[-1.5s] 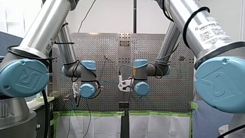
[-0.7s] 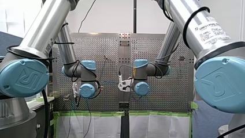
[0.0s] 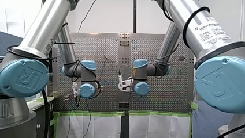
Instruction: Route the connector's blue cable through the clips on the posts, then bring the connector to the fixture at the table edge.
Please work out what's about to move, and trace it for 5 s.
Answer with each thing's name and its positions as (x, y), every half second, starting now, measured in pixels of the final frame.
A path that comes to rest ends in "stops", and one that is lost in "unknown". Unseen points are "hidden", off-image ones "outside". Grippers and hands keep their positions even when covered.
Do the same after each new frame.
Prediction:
thin blue cable: (89, 110) (89, 110) (89, 110) (89, 110) (89, 110) (89, 110) (89, 110) (90, 108) (91, 103) (91, 99) (91, 97)
robot's left gripper: (96, 84) (96, 84) (96, 84) (96, 84) (96, 84) (97, 84) (98, 85) (97, 86) (96, 76) (95, 66) (96, 61)
robot's right gripper: (131, 81) (131, 81) (131, 81) (131, 81) (131, 81) (132, 82) (136, 85) (136, 83) (132, 68) (134, 63) (134, 61)

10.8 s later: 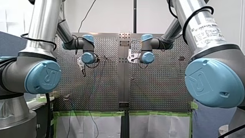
thin blue cable: (91, 95) (94, 94) (96, 94) stops
robot's left gripper: (96, 59) (100, 59) (103, 59) (101, 60) (101, 60) (105, 55) (111, 55) (116, 56) (115, 58) (112, 57) (110, 57)

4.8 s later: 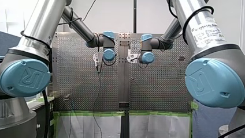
robot's left gripper: (110, 57) (111, 57) (110, 57) (111, 57) (115, 64) (116, 70) (118, 75) (120, 78) (120, 81) (121, 81) (123, 81)
robot's right gripper: (136, 59) (136, 59) (136, 59) (136, 60) (140, 65) (143, 69) (143, 73) (145, 80) (149, 82) (150, 81) (153, 81)

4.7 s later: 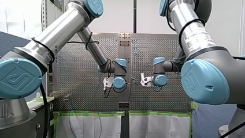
robot's left gripper: (122, 82) (122, 80) (122, 79) (122, 78) (122, 77) (122, 76) (122, 78) (122, 80) (122, 76) (124, 76) (127, 79)
robot's right gripper: (151, 81) (154, 80) (156, 80) (158, 80) (159, 79) (159, 79) (160, 79) (160, 78) stops

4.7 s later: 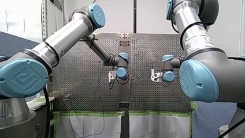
robot's left gripper: (125, 77) (128, 80) (129, 81) (130, 79) (131, 80) (131, 79) (132, 78) (134, 77) (136, 70) (133, 66) (127, 60)

